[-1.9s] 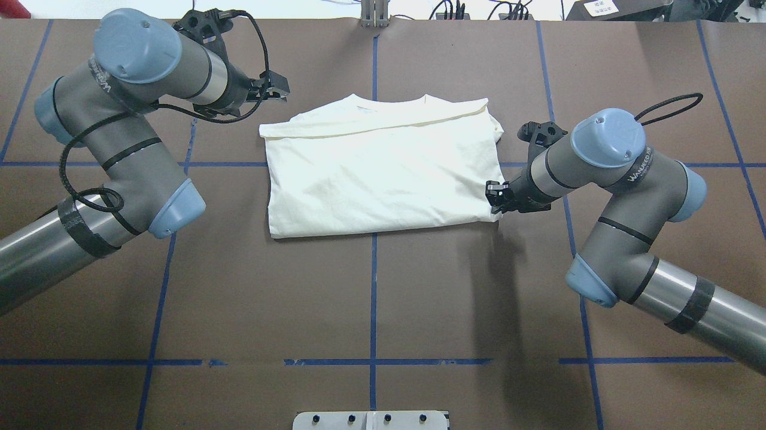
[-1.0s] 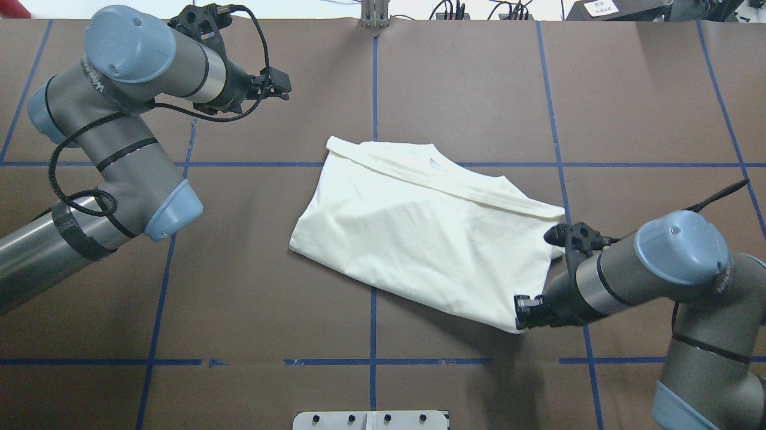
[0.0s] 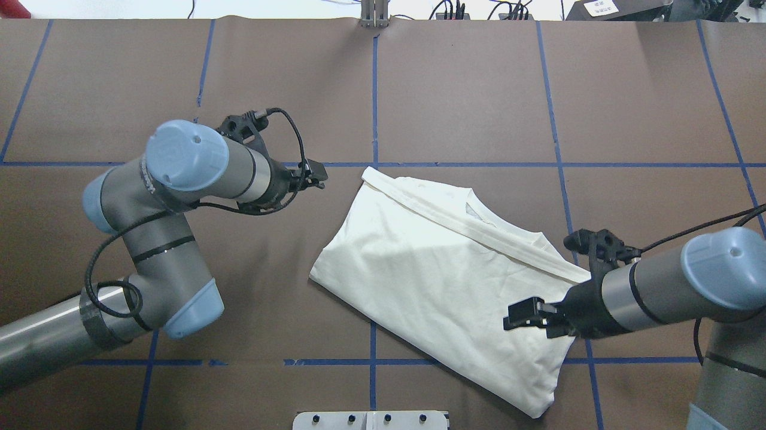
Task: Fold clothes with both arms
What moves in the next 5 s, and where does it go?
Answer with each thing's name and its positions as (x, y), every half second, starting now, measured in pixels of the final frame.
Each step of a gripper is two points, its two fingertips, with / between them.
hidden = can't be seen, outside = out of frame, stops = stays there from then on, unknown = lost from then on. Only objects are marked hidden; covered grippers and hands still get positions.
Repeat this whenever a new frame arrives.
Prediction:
white t-shirt: (457, 285) (457, 285) (457, 285) (457, 285) (457, 283) (457, 282) (434, 268) (404, 250) (390, 224) (387, 212) (386, 211)
robot's left gripper: (281, 200)/(320, 182) (309, 270)/(342, 249) (307, 283)/(337, 262) (309, 286)/(335, 268) (317, 281)/(330, 273) (322, 269)/(322, 269) (300, 213)/(300, 212) (305, 142)/(306, 141) (330, 110)/(330, 109) (332, 103)/(333, 103) (301, 90)/(324, 82)
robot's right gripper: (507, 330)/(544, 337) (508, 253)/(551, 267) (507, 247)/(549, 262) (506, 247)/(549, 261) (507, 247)/(549, 261) (507, 246)/(550, 261) (508, 246)/(551, 260) (509, 245)/(551, 259) (508, 245)/(550, 259) (505, 243)/(547, 257) (500, 238)/(542, 252)

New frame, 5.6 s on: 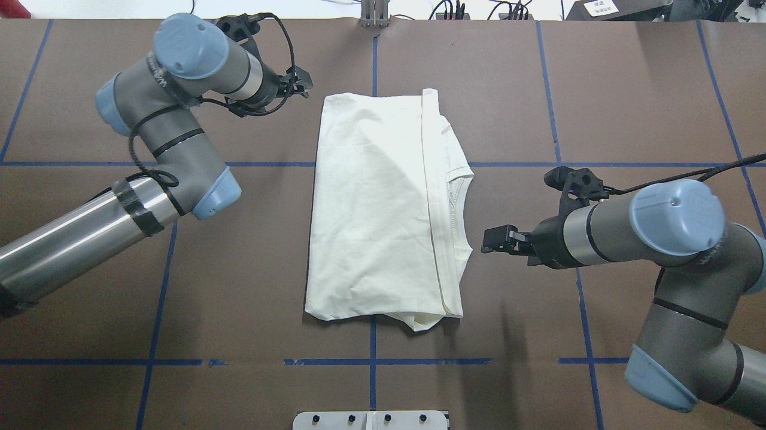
robot's left gripper: (263, 112)/(302, 97) (248, 140)/(293, 123) (247, 161)/(294, 146) (250, 165)/(296, 150) (253, 171)/(299, 156) (256, 176)/(302, 162) (258, 179)/(304, 165) (260, 179)/(306, 165) (264, 194)/(309, 178) (289, 271)/(329, 246) (297, 311)/(333, 291)
robot's right gripper: (480, 250)/(524, 260) (438, 288)/(486, 290) (427, 306)/(473, 304) (432, 305)/(478, 302) (440, 297)/(485, 294) (449, 292)/(495, 289) (463, 284)/(509, 282) (485, 272)/(532, 270) (459, 253)/(508, 251) (433, 246)/(482, 245) (431, 244)/(480, 243)

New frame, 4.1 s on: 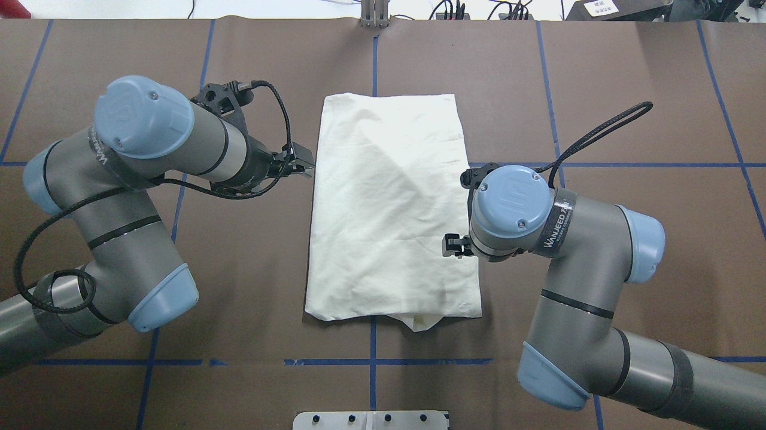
robot's left gripper: (268, 209)/(312, 191) (293, 286)/(332, 262) (297, 312)/(333, 291) (293, 309)/(325, 292) (295, 310)/(324, 294) (298, 309)/(327, 294) (302, 308)/(328, 294) (314, 302)/(318, 299) (312, 303)/(314, 302) stops
robot's right gripper: (451, 251)/(500, 249) (431, 246)/(481, 244) (431, 244)/(481, 243) (432, 244)/(482, 243) (435, 244)/(484, 243) (436, 244)/(485, 244) (436, 244)/(486, 244) (436, 244)/(486, 244) (435, 245)/(485, 246) (414, 271)/(462, 284) (410, 292)/(451, 316)

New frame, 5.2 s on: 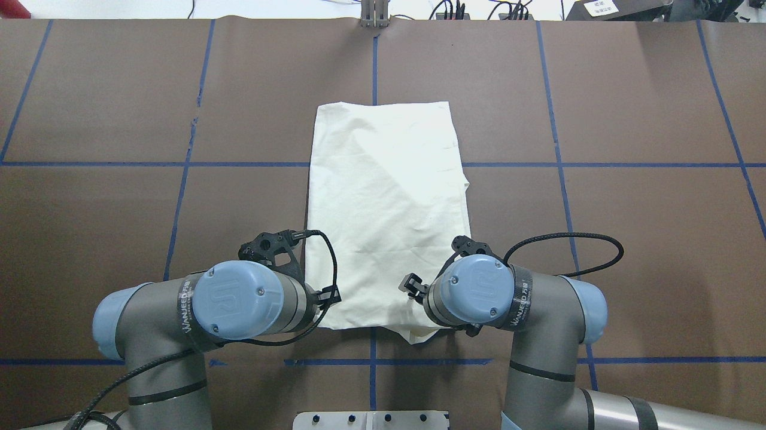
white t-shirt: (389, 221) (389, 221) (389, 221) (389, 221) (389, 221) (387, 225) (383, 259) (379, 262) (379, 229) (376, 217) (373, 206)
robot's left gripper: (314, 307)/(316, 306) (314, 308)/(316, 308) (314, 308)/(315, 308) (313, 308)/(315, 308) (313, 308)/(314, 308) (314, 311)/(316, 310) (315, 352)/(317, 352) (322, 366)/(323, 365) (325, 275)/(327, 275) (328, 180)/(329, 179) (311, 148)/(313, 148)
robot's right gripper: (415, 296)/(454, 321) (421, 301)/(459, 327) (422, 301)/(459, 327) (423, 304)/(450, 324) (435, 312)/(437, 313) (435, 311)/(437, 312) (437, 344)/(439, 346) (425, 326)/(427, 328) (426, 250)/(428, 252) (414, 182)/(416, 184) (413, 170)/(416, 172)

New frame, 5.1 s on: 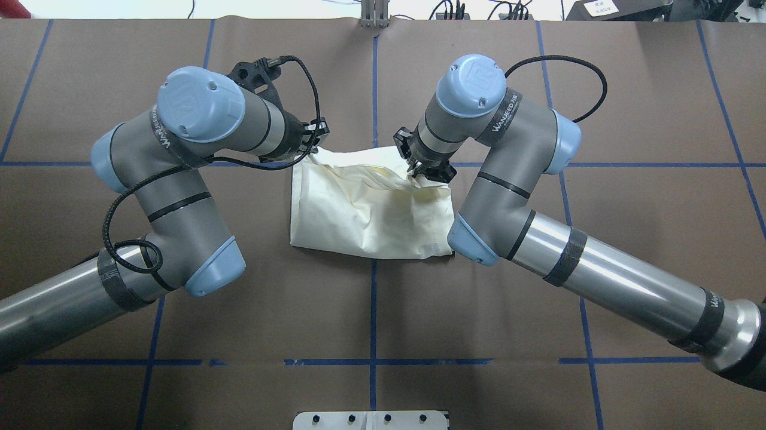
white t-shirt: (372, 204) (371, 199) (371, 199) (371, 199) (371, 205) (372, 210) (372, 214) (367, 219) stops
robot's left gripper: (310, 148)/(312, 147) (291, 139)/(312, 132) (282, 139)/(321, 126) (295, 171)/(328, 152) (313, 205)/(345, 187) (314, 235)/(348, 221) (324, 282)/(359, 270) (316, 268)/(354, 258) (265, 217)/(306, 212) (234, 182)/(275, 180) (230, 180)/(272, 178)
robot's right gripper: (413, 167)/(419, 171) (422, 122)/(457, 145) (430, 107)/(469, 131) (434, 103)/(474, 128) (437, 101)/(476, 126) (436, 99)/(476, 124) (434, 97)/(473, 122) (432, 98)/(471, 122) (414, 129)/(454, 150) (403, 178)/(444, 192) (410, 183)/(451, 190)

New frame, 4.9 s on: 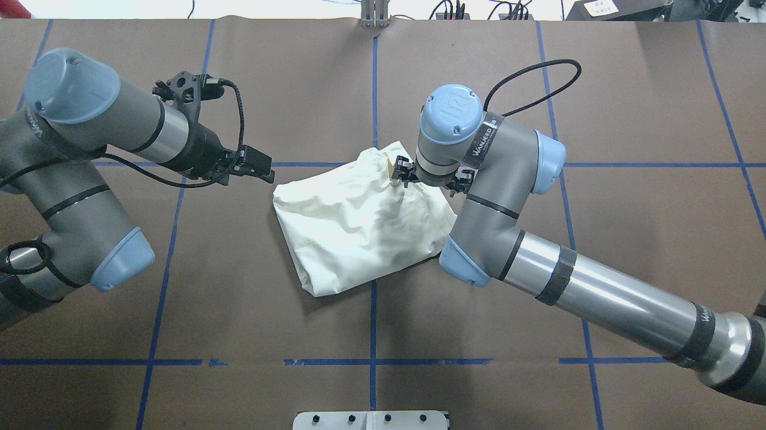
robot's left gripper: (231, 180)/(272, 178) (230, 180)/(271, 178) (226, 173)/(267, 170) (139, 115)/(181, 119) outside outside outside outside outside outside outside
robot's right gripper: (409, 184)/(450, 193) (405, 160)/(446, 167) (423, 130)/(464, 135) (480, 92)/(524, 94) (637, 75)/(683, 72) outside outside outside outside outside outside

